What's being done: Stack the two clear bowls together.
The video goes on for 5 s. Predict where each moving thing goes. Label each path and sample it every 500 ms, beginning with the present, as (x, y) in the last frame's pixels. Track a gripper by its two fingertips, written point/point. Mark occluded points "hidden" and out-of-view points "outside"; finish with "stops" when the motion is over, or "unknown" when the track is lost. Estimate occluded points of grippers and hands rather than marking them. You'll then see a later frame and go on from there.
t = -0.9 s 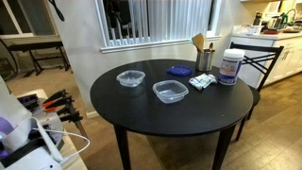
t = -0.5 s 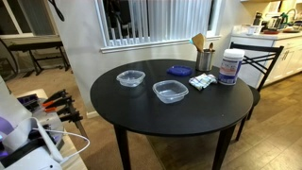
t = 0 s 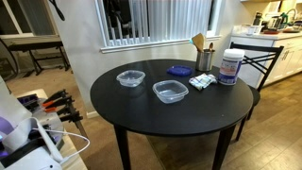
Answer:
gripper: (125, 35)/(115, 28) (141, 25)/(129, 21) (155, 39)/(143, 36) (160, 52)/(149, 48) (160, 52)/(149, 48) (161, 54)/(149, 51) (167, 63)/(156, 59) (171, 69)/(161, 64) (174, 75)/(165, 70) (175, 82)/(166, 76) (173, 86)/(167, 81)

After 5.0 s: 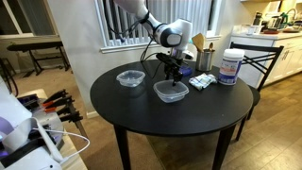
clear plastic bowl: (171, 91) (169, 85) (167, 80) (164, 75) (150, 73) (139, 72) (133, 71) (130, 72) (129, 74) (128, 77) (128, 77)
gripper: (173, 86)/(167, 81) (172, 85)/(170, 83) (172, 73)/(172, 73) (157, 69)/(157, 69) (143, 70)/(142, 70) (136, 69)/(136, 69) (129, 66)/(129, 66) (126, 64)/(126, 64) (123, 64)/(123, 64) (125, 65)/(122, 64) (128, 65)/(122, 65)

